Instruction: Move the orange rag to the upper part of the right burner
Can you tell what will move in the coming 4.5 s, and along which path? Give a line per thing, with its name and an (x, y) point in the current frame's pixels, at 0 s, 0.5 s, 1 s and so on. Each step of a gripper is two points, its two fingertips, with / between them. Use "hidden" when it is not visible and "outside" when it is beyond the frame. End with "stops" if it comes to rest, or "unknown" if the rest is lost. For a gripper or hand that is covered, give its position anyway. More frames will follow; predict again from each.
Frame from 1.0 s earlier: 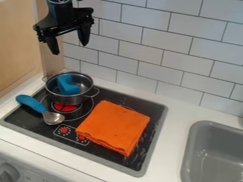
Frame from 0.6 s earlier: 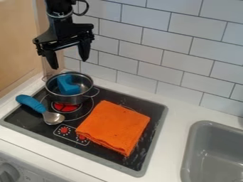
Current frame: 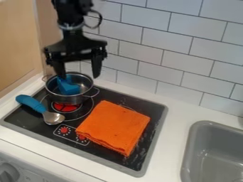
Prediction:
orange rag: (114, 127) (114, 127) (114, 126) (114, 126) (117, 123) (123, 118) (133, 111) (137, 108) (138, 108) (139, 108)
black robot gripper: (63, 79)/(96, 78) (67, 108)/(102, 109) (75, 127)/(111, 131) (86, 134)/(120, 139) (95, 133)/(126, 139) (104, 127)/(133, 133) (114, 119)/(143, 123) (119, 115)/(147, 120) (121, 113)/(149, 118) (127, 97)/(157, 100)

